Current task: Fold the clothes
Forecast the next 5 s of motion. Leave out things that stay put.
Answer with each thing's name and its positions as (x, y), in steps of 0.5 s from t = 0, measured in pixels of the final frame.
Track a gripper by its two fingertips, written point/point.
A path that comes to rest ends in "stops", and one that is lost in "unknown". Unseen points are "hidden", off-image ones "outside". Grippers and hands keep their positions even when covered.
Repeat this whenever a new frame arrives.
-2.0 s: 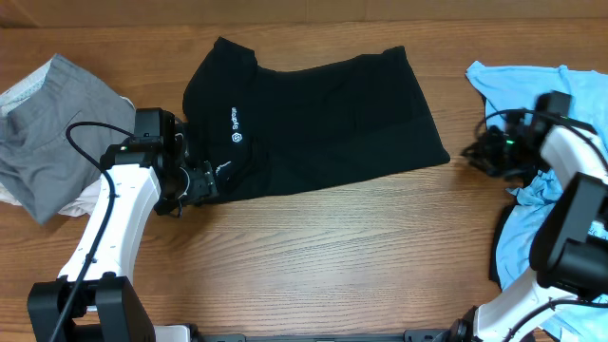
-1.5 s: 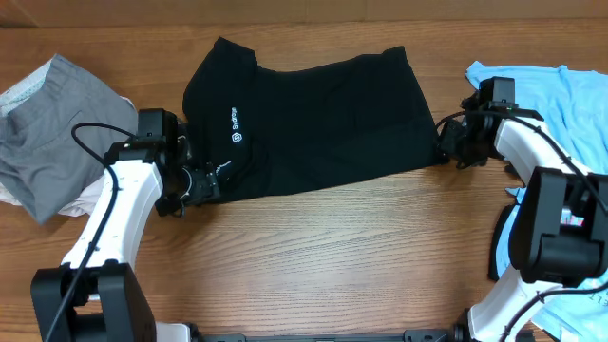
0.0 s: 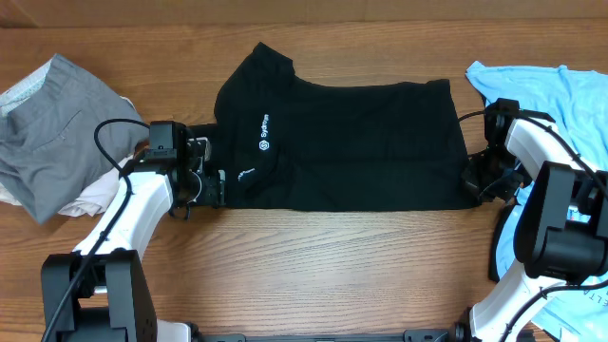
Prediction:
black t-shirt: (334, 144) (334, 144) (328, 161) (323, 162) (323, 162) (323, 162) (323, 162) (323, 163) (323, 165) (323, 169) (321, 182)
robot's left gripper: (198, 195)/(226, 192) (210, 202)/(211, 202) (185, 232)/(186, 232) (161, 200)/(206, 187) (184, 105)/(229, 103) (217, 87)/(253, 88) (241, 87)/(245, 87) (229, 101)/(229, 101) (228, 107)/(228, 107) (237, 104)/(237, 104) (234, 137)/(235, 137)
robot's right gripper: (482, 201)/(482, 201) (482, 201)/(482, 201) (483, 210)/(483, 210) (480, 200)/(495, 208) (451, 156)/(478, 169) (443, 149)/(470, 162) (447, 130)/(467, 140) (434, 83)/(459, 91) (432, 98)/(432, 98) (450, 107)/(450, 107) (467, 131)/(467, 131)

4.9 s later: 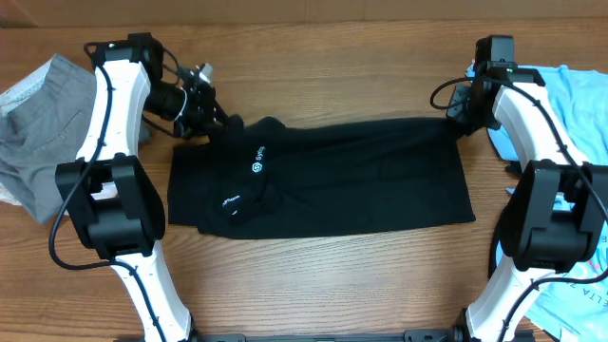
black t-shirt: (321, 180) (321, 190) (321, 194) stops
robot's left gripper: (235, 129)/(235, 129) (235, 170)/(235, 170) (238, 195)/(238, 195) (229, 210)/(233, 209) (225, 216)/(234, 211) (229, 204)/(238, 199) (226, 198)/(236, 194) stops
robot's right gripper: (466, 121)/(466, 121) (472, 157)/(473, 157) (477, 180)/(478, 180) (469, 204)/(480, 205) (455, 195)/(478, 200) (463, 185)/(490, 196) (446, 191)/(468, 201) (456, 179)/(483, 191) (447, 164)/(469, 171) (448, 162)/(468, 168) (452, 168)/(460, 171)

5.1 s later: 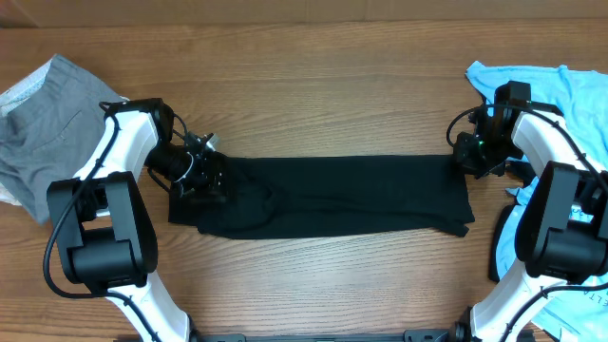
black t-shirt: (321, 196) (321, 196) (321, 193) (321, 193) (324, 192) (336, 188) (315, 189) (303, 191) stops
robot's right gripper: (455, 169)/(458, 170) (457, 166)/(457, 166) (459, 151)/(461, 152) (458, 180)/(482, 187) (436, 193)/(446, 197) (463, 178)/(463, 179) (406, 168)/(407, 169) (361, 185)/(362, 185) (351, 188)/(356, 188) (336, 192)/(358, 192) (332, 206)/(356, 206)

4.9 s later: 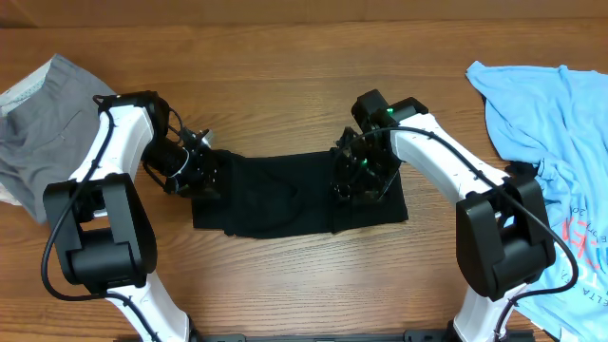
black t-shirt: (300, 191) (300, 191) (300, 191) (304, 191) (294, 190) (237, 188) (236, 187) (242, 186) (249, 186) (255, 186) (260, 189)
robot's left gripper: (220, 196)/(229, 192) (217, 199)/(230, 194) (198, 202)/(235, 188) (213, 198)/(249, 193) (237, 206)/(238, 206) (157, 175)/(158, 175) (214, 176)/(217, 176) (262, 180)/(273, 181) (250, 172)/(263, 173) (184, 156)/(214, 146) (193, 179)/(224, 170)
robot's right gripper: (332, 202)/(355, 202) (344, 207)/(362, 206) (396, 172)/(422, 175) (397, 168)/(425, 171) (397, 169)/(426, 172) (397, 168)/(426, 171) (397, 168)/(426, 171) (397, 170)/(426, 173) (384, 171)/(410, 173) (294, 198)/(314, 186) (262, 207)/(283, 192)

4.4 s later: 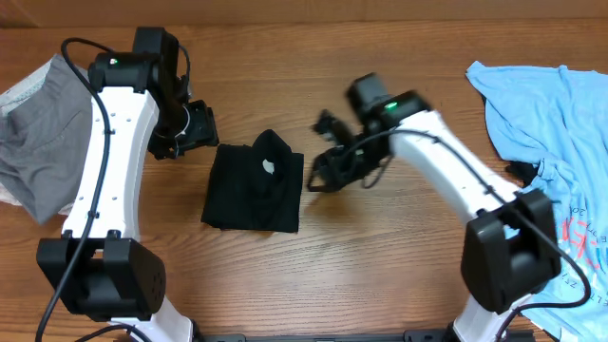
black t-shirt: (254, 185) (259, 188) (265, 191) (271, 194) (273, 191) (293, 192) (313, 191) (312, 191) (307, 194) (301, 197) (302, 195)
robot's left gripper: (185, 154)/(215, 144) (192, 176)/(222, 166) (198, 197)/(228, 188) (202, 210)/(230, 202) (203, 210)/(230, 201) (203, 210)/(231, 201) (211, 210)/(236, 201) (237, 123)/(261, 121) (249, 170)/(274, 172) (229, 215)/(256, 215) (234, 166)/(276, 165)
robot's right gripper: (310, 190)/(328, 181) (263, 209)/(285, 193) (317, 201)/(317, 201) (339, 203)/(353, 201) (309, 152)/(327, 148) (341, 187)/(341, 187) (365, 192)/(381, 193) (352, 179)/(369, 181) (331, 215)/(344, 216) (353, 190)/(370, 188) (359, 196)/(387, 194)

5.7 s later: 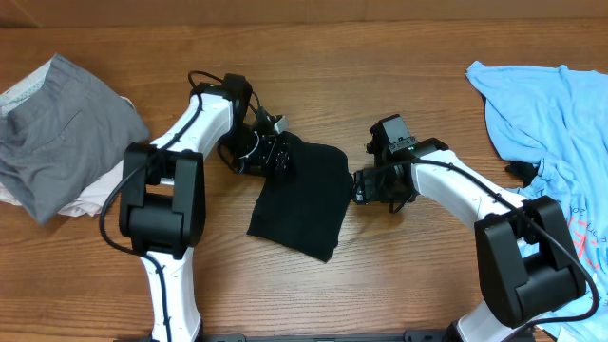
black t-shirt: (302, 195) (302, 196) (180, 130) (78, 105) (54, 117) (47, 133) stops
robot's left gripper: (270, 175)/(296, 174) (287, 177)/(288, 177) (208, 117)/(209, 117) (56, 96)/(57, 95) (20, 107)/(23, 106) outside outside/(18, 145) outside (146, 95)/(193, 86) (177, 145)/(227, 143) (143, 176)/(205, 181)
robot's right gripper: (359, 197)/(389, 195) (360, 198)/(389, 196) (360, 199)/(390, 197) (360, 199)/(390, 197) (360, 199)/(390, 198) (360, 200)/(390, 198) (361, 203)/(391, 201) (355, 200)/(395, 198) (347, 180)/(387, 179) (394, 131)/(437, 143) (424, 163)/(470, 174)

